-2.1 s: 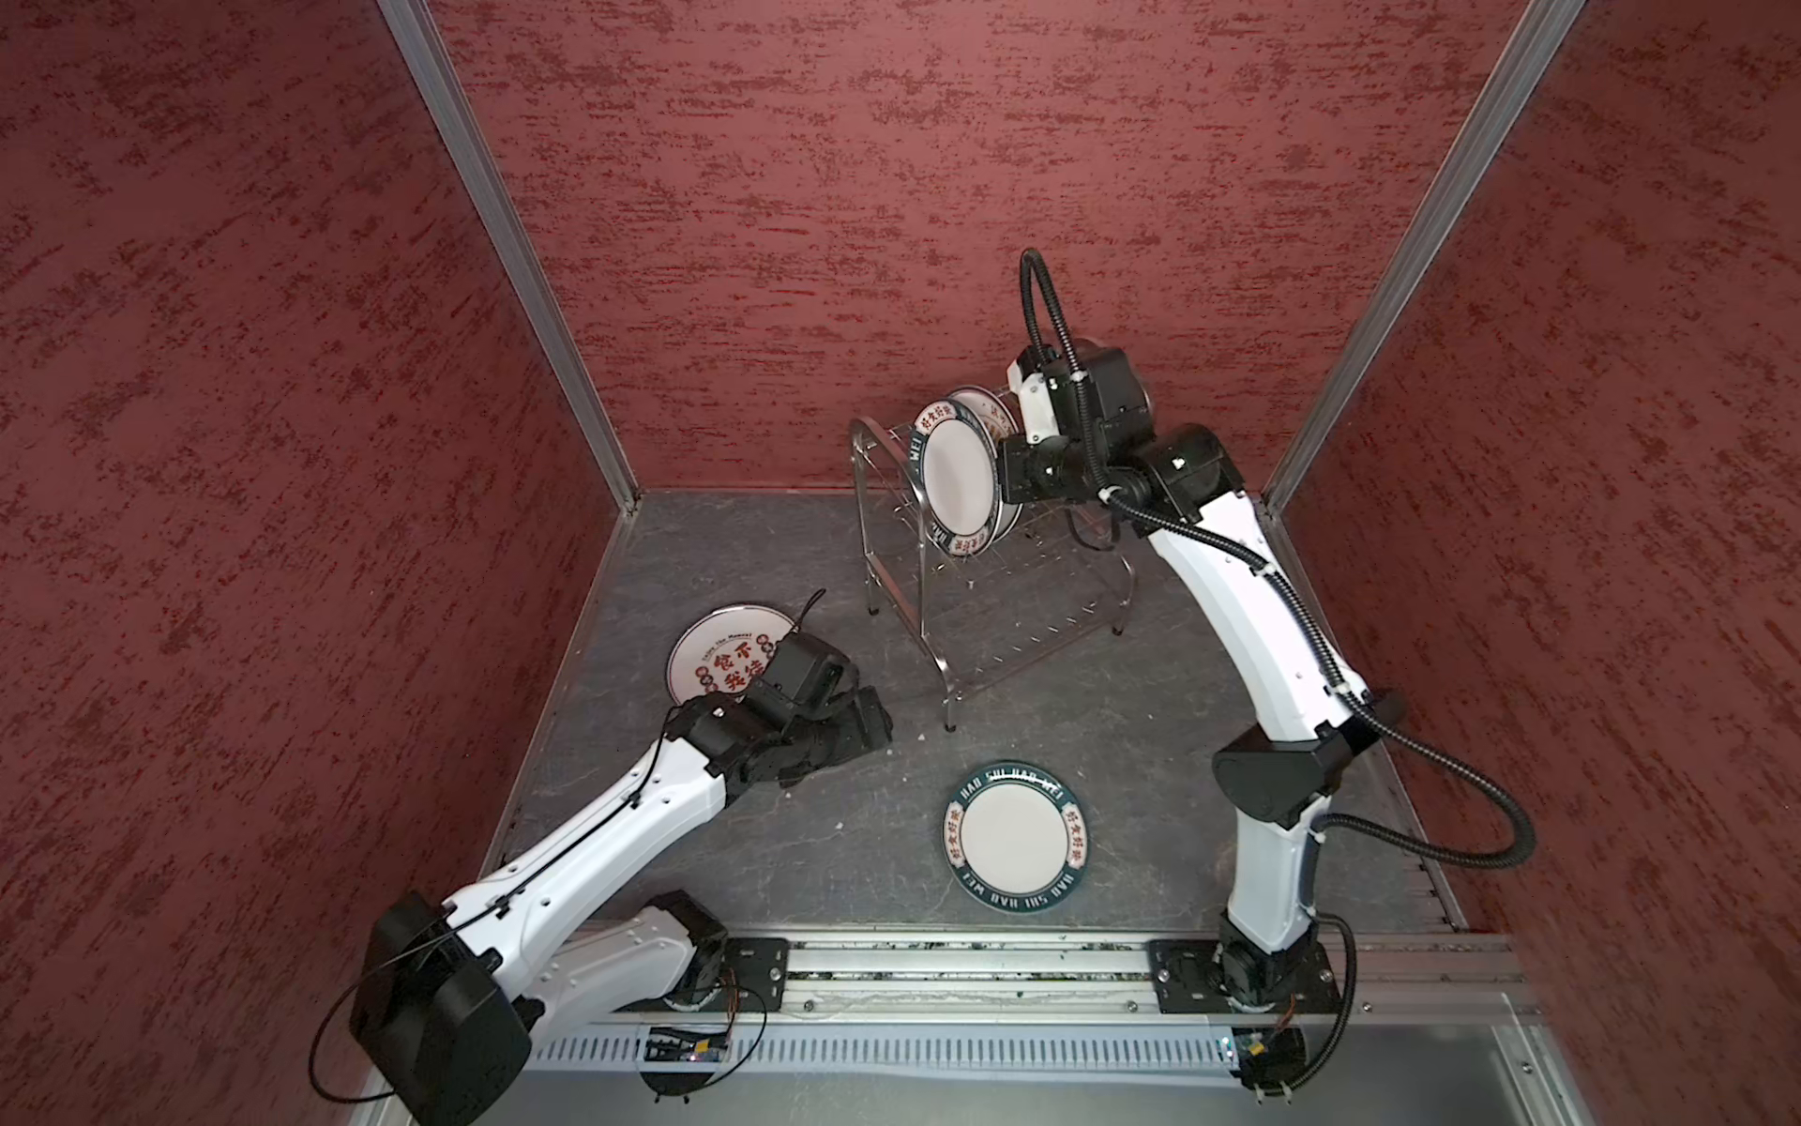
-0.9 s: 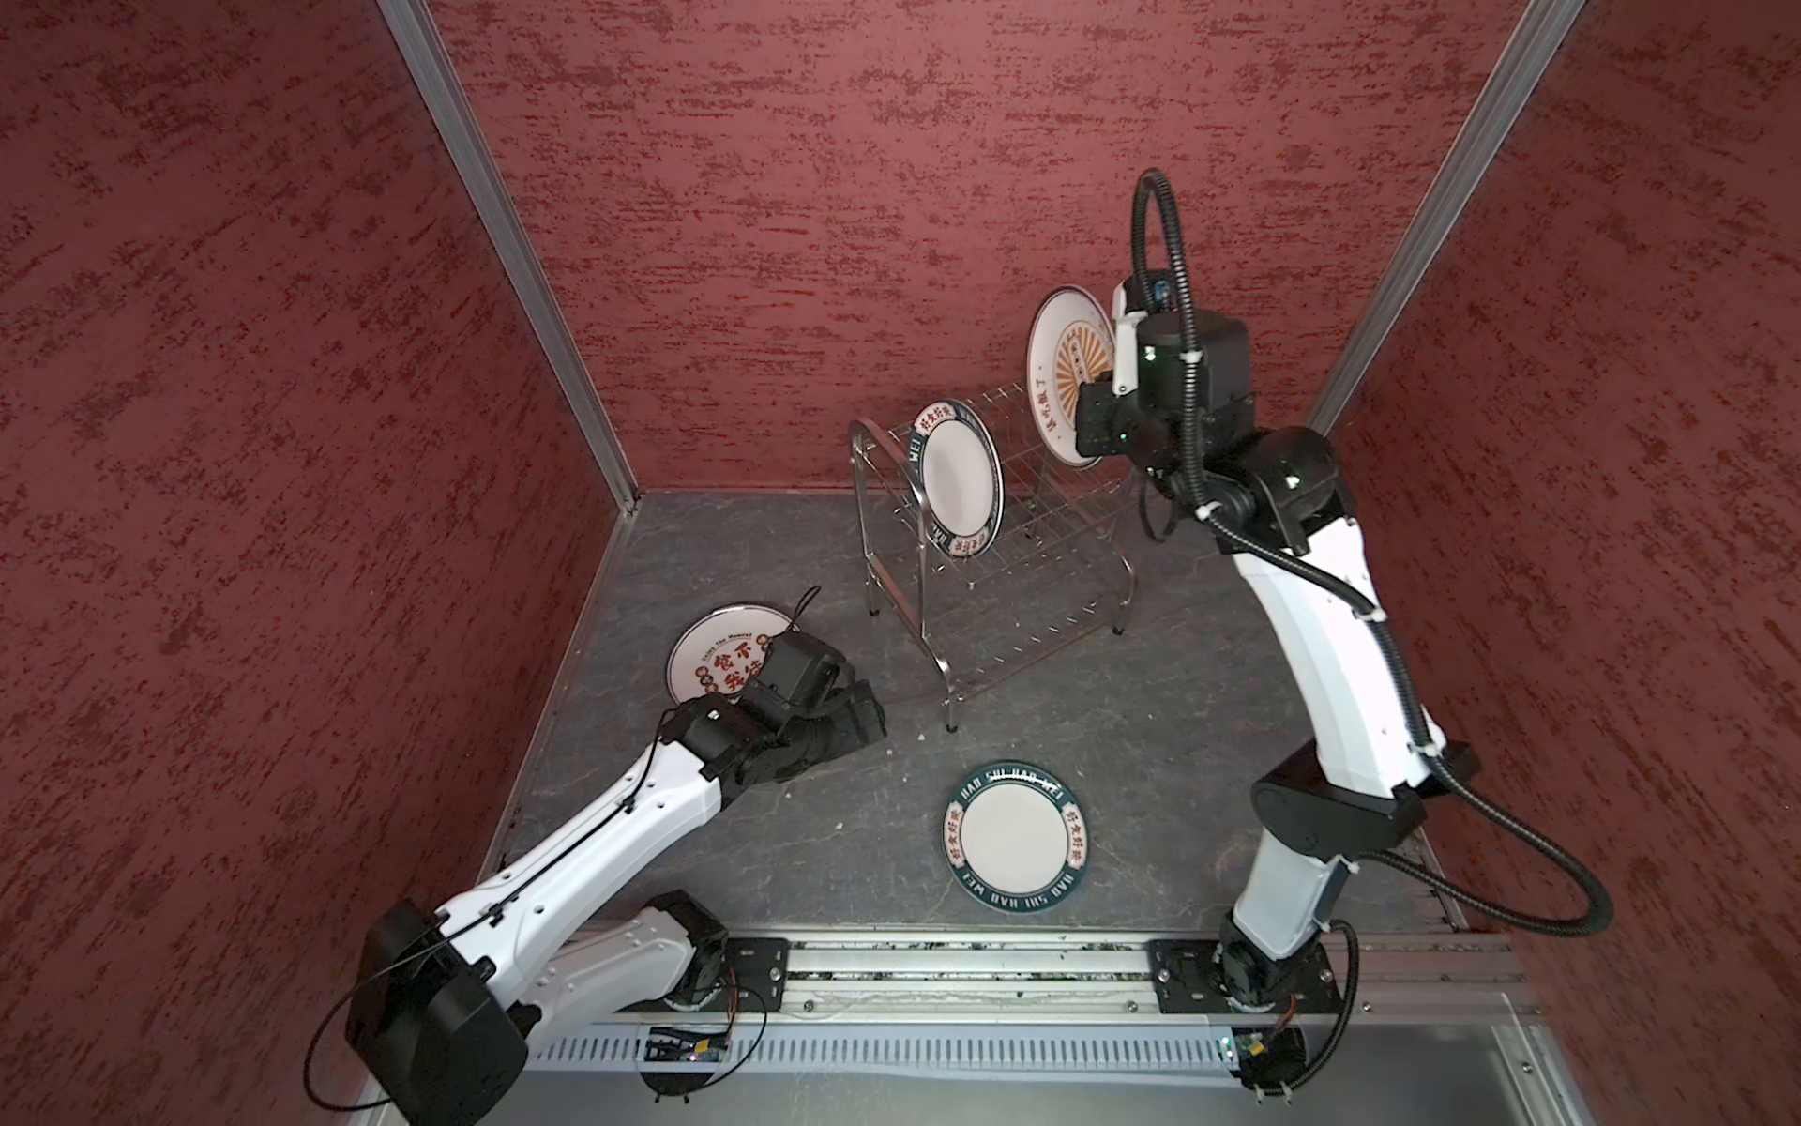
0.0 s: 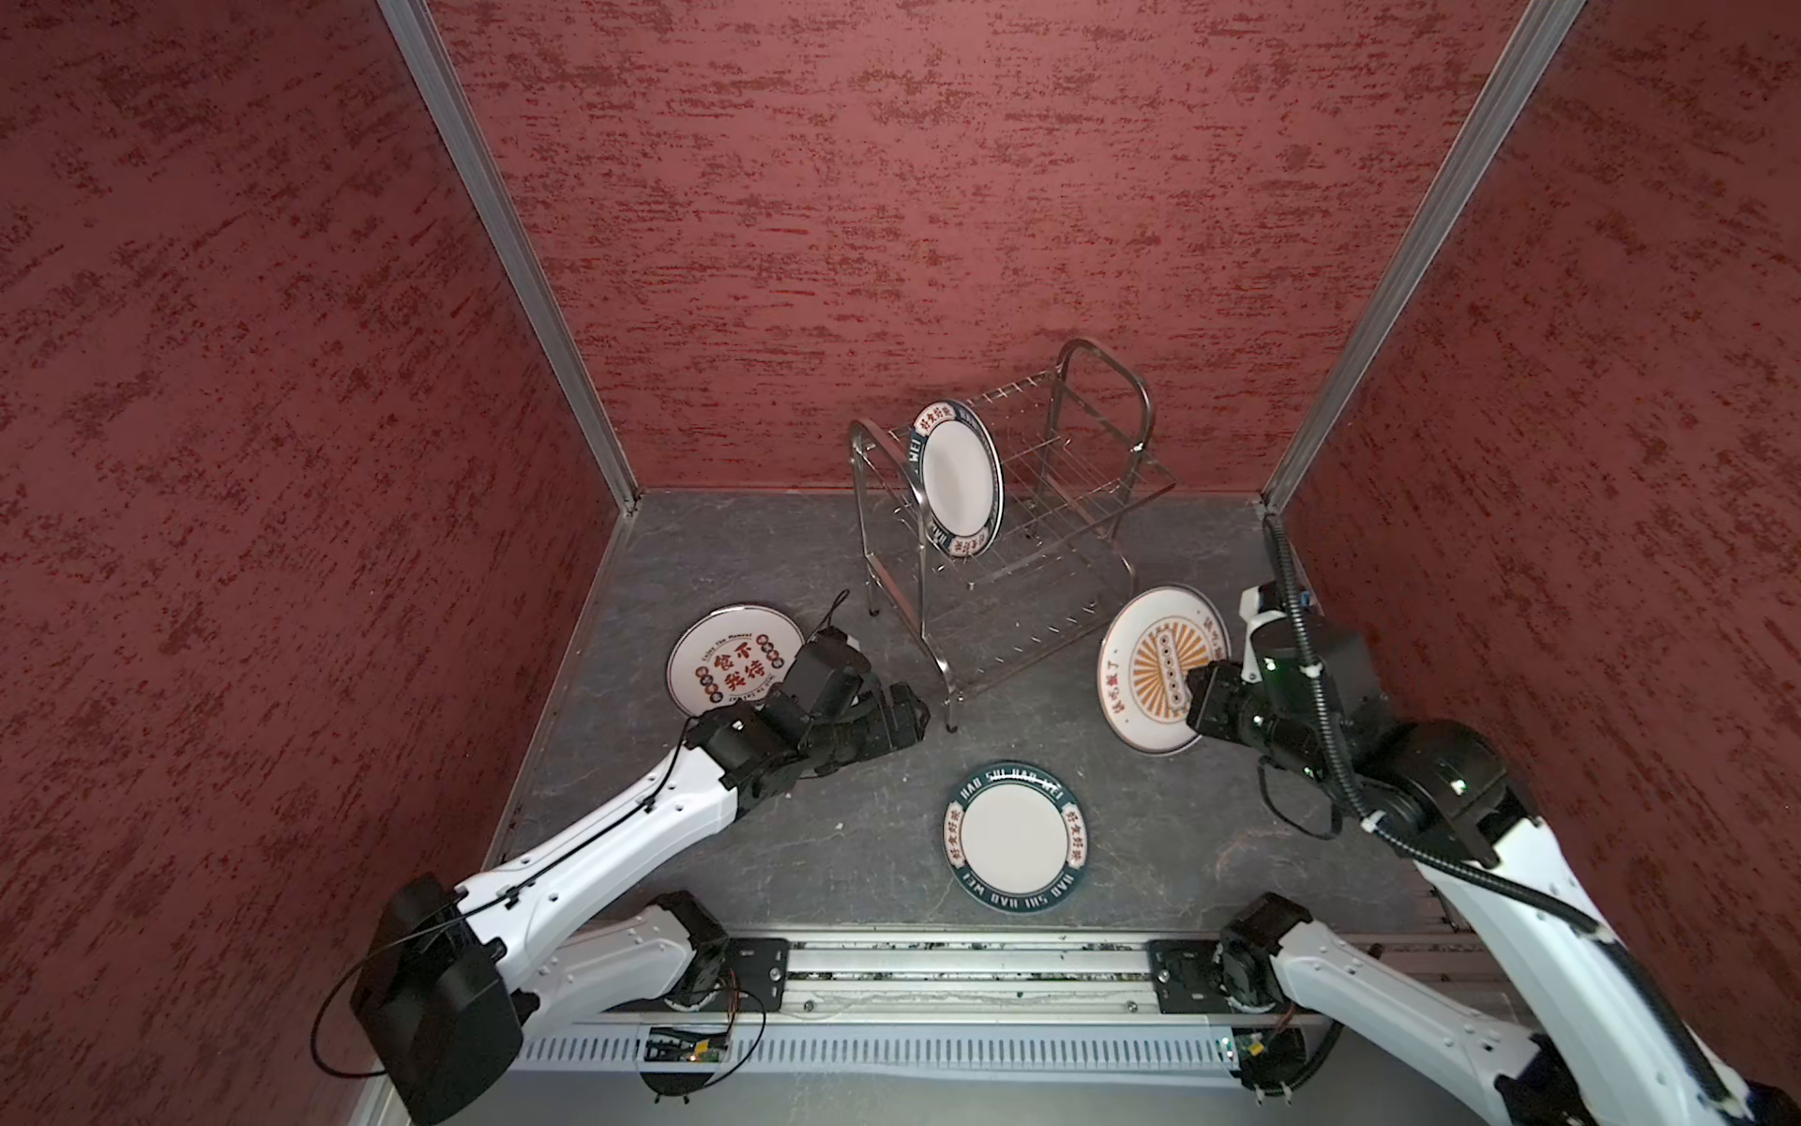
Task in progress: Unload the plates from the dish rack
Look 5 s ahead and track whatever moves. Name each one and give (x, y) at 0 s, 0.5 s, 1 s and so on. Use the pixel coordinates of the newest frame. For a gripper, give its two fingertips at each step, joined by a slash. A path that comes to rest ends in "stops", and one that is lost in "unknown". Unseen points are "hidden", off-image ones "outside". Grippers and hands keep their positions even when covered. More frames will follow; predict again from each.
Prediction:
white plate with orange sunburst: (1162, 670) (1044, 723) (1007, 721) (1006, 720) (1005, 739) (983, 794) (986, 820) (992, 823) (999, 828) stops
robot's left gripper: (863, 735)/(926, 712) (909, 731)/(966, 713) (943, 721)/(984, 707) (968, 709)/(976, 705) (974, 725)/(979, 723) (943, 790)/(948, 789) (949, 808)/(954, 806) (953, 806)/(966, 803) (944, 810)/(978, 805) (938, 812)/(980, 807) (937, 810)/(994, 807)
robot's right gripper: (1190, 675)/(1197, 677) (1072, 726)/(1076, 728) (1037, 726)/(1039, 728) (1033, 721)/(1036, 723) (1025, 732)/(1042, 744) (1084, 680)/(1121, 694) (1094, 689)/(1134, 702) stops

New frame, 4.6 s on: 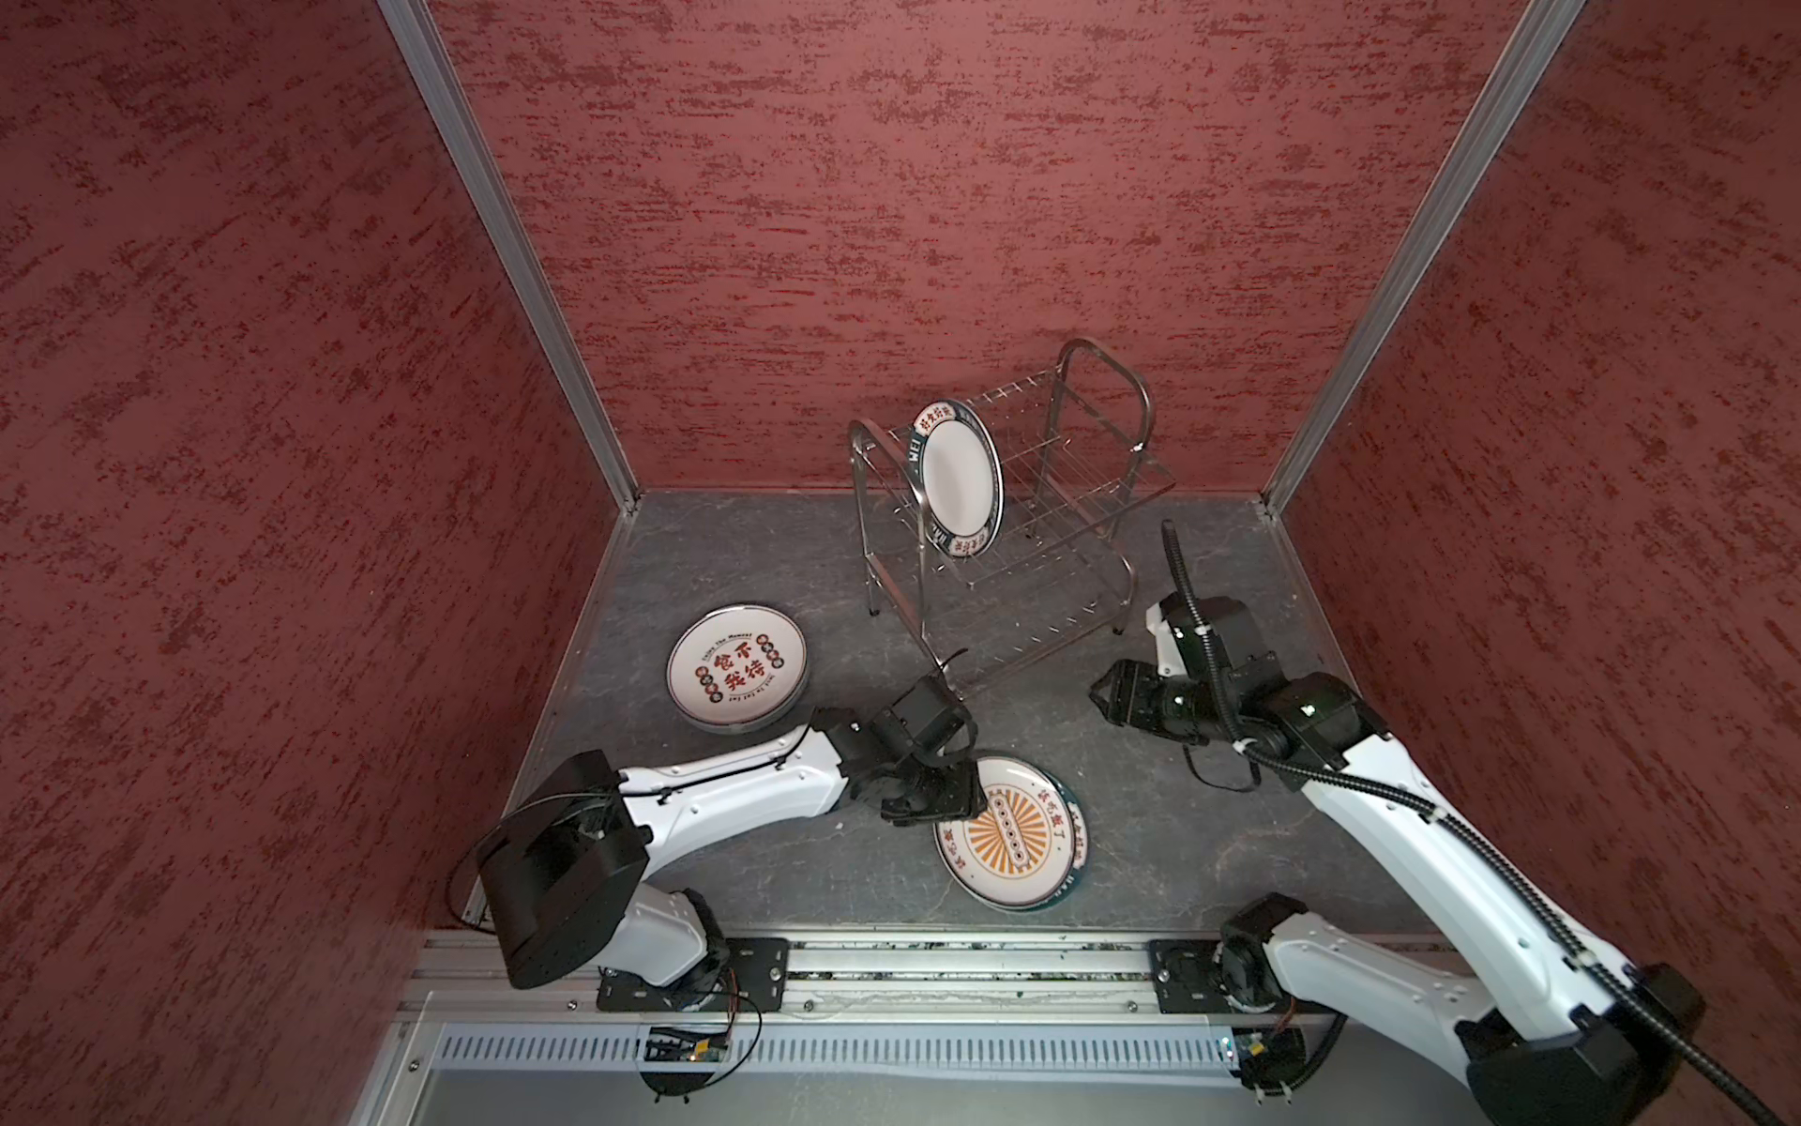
white plate with green rim: (954, 476) (954, 476) (954, 476) (954, 476) (956, 476) (959, 474) (993, 444) (1085, 441) (1145, 641) (1059, 743) (1036, 743)
robot's left gripper: (942, 811)/(985, 806) (935, 809)/(1000, 807) (897, 782)/(971, 778) (839, 757)/(911, 737) (828, 762)/(899, 739) (827, 764)/(897, 740) (833, 765)/(902, 742) (838, 762)/(906, 739) (901, 755)/(967, 744) (946, 737)/(996, 728) (979, 727)/(994, 723)
robot's right gripper: (1092, 692)/(1135, 704) (1094, 690)/(1139, 702) (1075, 550)/(1120, 556) (985, 441)/(1027, 438) (964, 464)/(991, 461) (979, 469)/(986, 468) (1009, 446)/(1017, 445) (1098, 419)/(1107, 419) (1156, 647)/(1164, 648) (1074, 740)/(1078, 742) (1045, 744)/(1048, 746)

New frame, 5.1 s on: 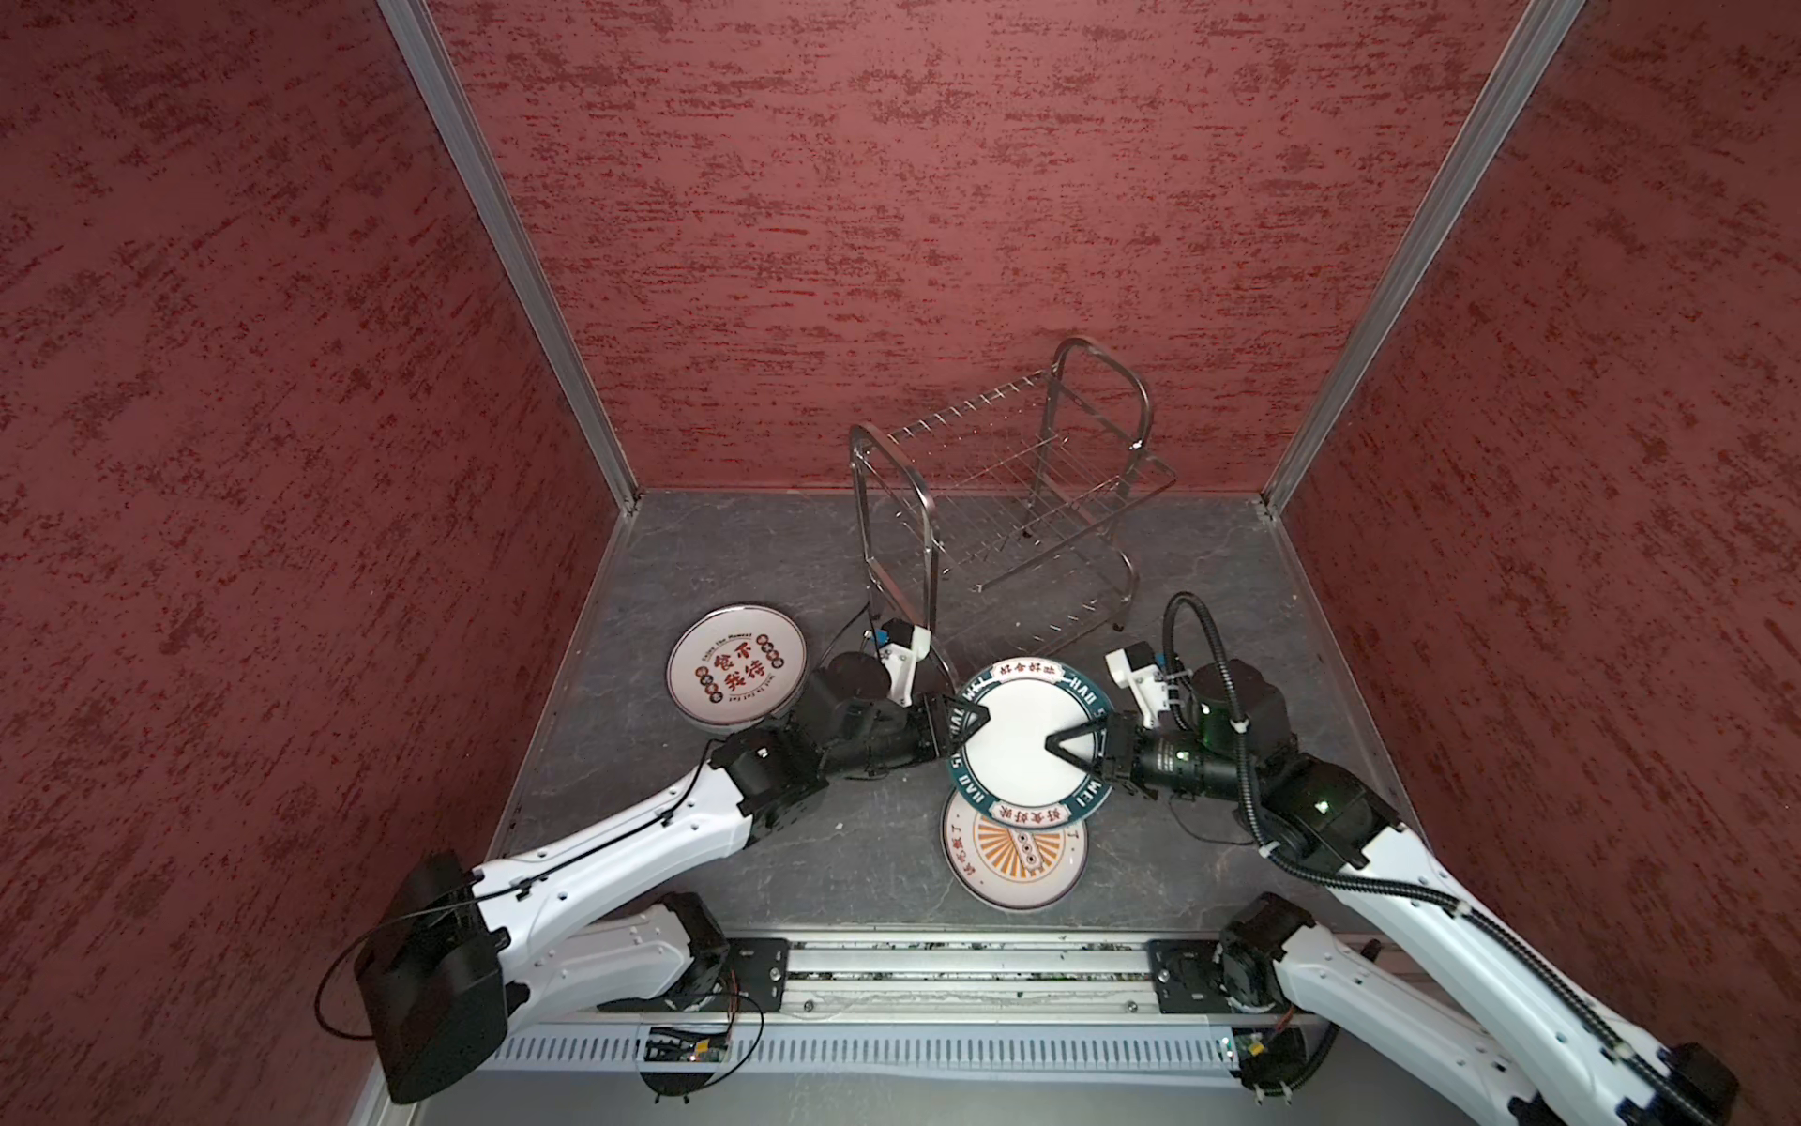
white plate with green rim: (1033, 743) (1017, 782) (1000, 820) (1001, 831) (1008, 832) stops
robot's left gripper: (980, 721)/(989, 719) (976, 739)/(980, 738) (950, 799)/(954, 798) (958, 801)/(962, 800) (945, 806)/(972, 800) (939, 803)/(982, 796) (891, 763)/(956, 754) (752, 641)/(830, 632) (684, 646)/(759, 637) (702, 638)/(773, 636) (710, 640)/(779, 640)
robot's right gripper: (1044, 746)/(1050, 750) (1049, 737)/(1076, 750) (1108, 708)/(1154, 724) (1113, 709)/(1166, 728) (1109, 707)/(1179, 731) (1107, 710)/(1179, 732) (1152, 665)/(1231, 693) (1226, 629)/(1310, 665) (1226, 627)/(1305, 658) (1212, 623)/(1286, 650) (1197, 627)/(1267, 648)

